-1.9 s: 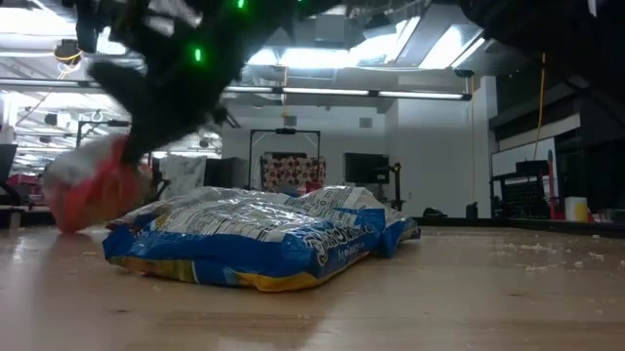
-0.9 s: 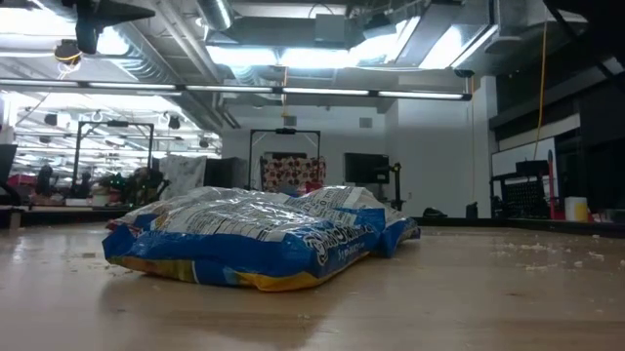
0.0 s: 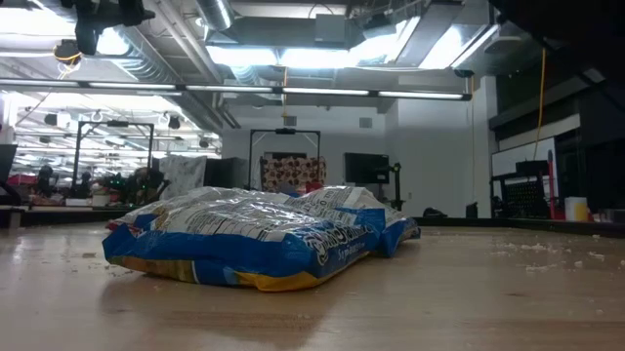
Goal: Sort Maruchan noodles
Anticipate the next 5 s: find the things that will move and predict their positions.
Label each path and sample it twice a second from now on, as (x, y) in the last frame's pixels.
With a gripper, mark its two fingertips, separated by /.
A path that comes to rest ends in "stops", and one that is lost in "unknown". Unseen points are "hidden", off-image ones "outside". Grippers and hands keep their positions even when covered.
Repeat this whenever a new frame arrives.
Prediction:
blue Maruchan ramen packet: (244, 213) (244, 213) (244, 213) (244, 213) (245, 213) (247, 213) (248, 213) (268, 173) (299, 104) (424, 26) (589, 2)
robot's left gripper: (155, 15)/outside (155, 15)/outside (155, 15)/outside (156, 11)/outside (155, 22)/outside (154, 27)/(155, 4) (154, 27)/(155, 5) (154, 29)/(154, 7) stops
robot's right gripper: outside outside outside (128, 35)/(158, 44) (175, 164)/(205, 151) (206, 245)/(231, 214) (226, 230)/(233, 222) (207, 153)/(208, 153) (271, 59)/(271, 59) outside outside

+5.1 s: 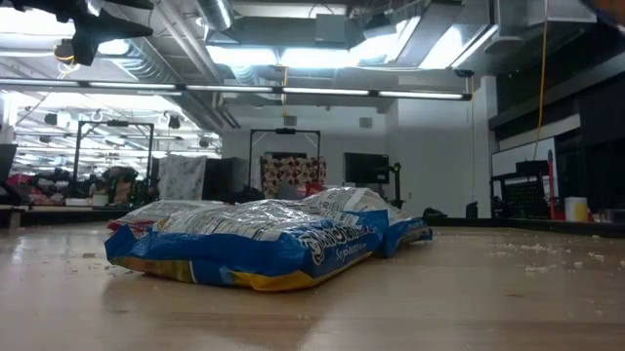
blue Maruchan ramen packet: (356, 221) (356, 221) (356, 221) (356, 221) (356, 221) (356, 221) (356, 221) (352, 217) (348, 213) (357, 176) (446, 96)
robot's left gripper: (153, 32)/(154, 10) (152, 35)/(155, 14) (151, 38)/(155, 18) (151, 38)/(155, 18) (151, 39)/(155, 19) (151, 38)/(155, 19) (151, 39)/(155, 20) (151, 41)/(154, 22) stops
robot's right gripper: outside outside outside outside outside (421, 40)/(436, 71) (389, 187)/(407, 194) (385, 246)/(400, 244) (383, 226)/(384, 226) (368, 143)/(368, 144) (432, 36)/(432, 36)

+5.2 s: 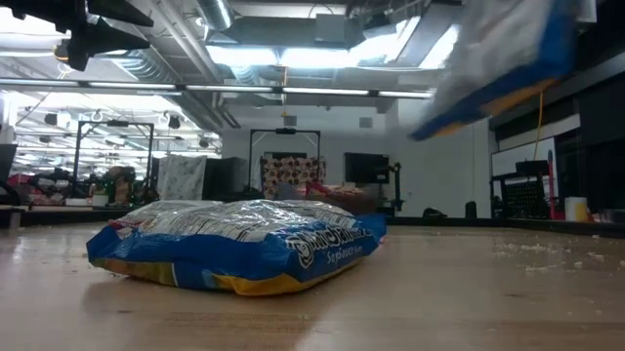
blue Maruchan ramen packet: (238, 248) (238, 248) (238, 248) (238, 248) (238, 248) (238, 248) (238, 248) (238, 248) (236, 248) (244, 246) (260, 243)
robot's right gripper: outside outside outside outside outside outside outside outside/(387, 48) (345, 218)/(342, 222) (339, 262)/(340, 252) (345, 254)/(345, 254)

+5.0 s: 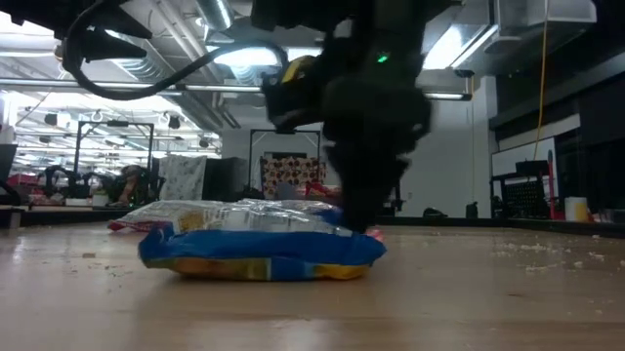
blue Maruchan ramen packet: (260, 243) (258, 244) (264, 237) (266, 228) (279, 192) (361, 103) (504, 21) hidden hidden hidden hidden
robot's right gripper: (345, 254)/(345, 254) (325, 183)/(313, 186) (341, 258)/(315, 240) (326, 254)/(323, 251) (318, 197)/(318, 197) (393, 61)/(393, 61) outside outside outside outside outside

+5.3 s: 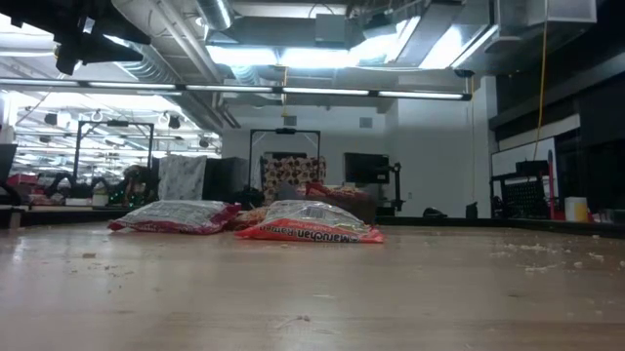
red-orange Maruchan ramen packet: (310, 223) (310, 223) (310, 223) (310, 223) (310, 223) (311, 223) (312, 218) (314, 214) (198, 68) hidden hidden
robot's right gripper: outside outside outside outside (349, 113)/(372, 131) (331, 212)/(356, 210) (339, 227)/(352, 226) (333, 211)/(334, 211) (245, 75)/(245, 75) outside outside

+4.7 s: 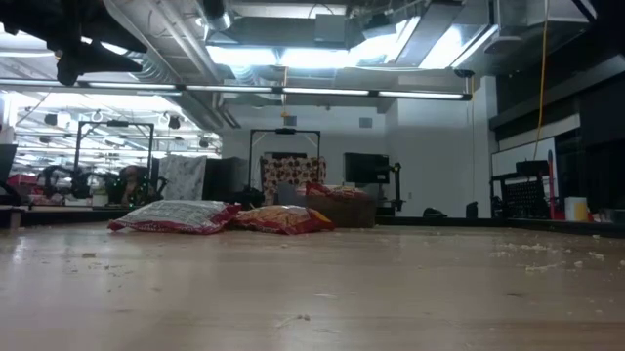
robot's left gripper: (142, 68)/(147, 52) (142, 68)/(147, 51) (142, 69)/(147, 53) (142, 69)/(147, 53) (142, 70)/(147, 52) (143, 65)/(147, 45) (143, 64)/(146, 44) (143, 64)/(146, 44) (140, 54)/(139, 29) (123, 101)/(124, 97) (55, 94)/(55, 94)

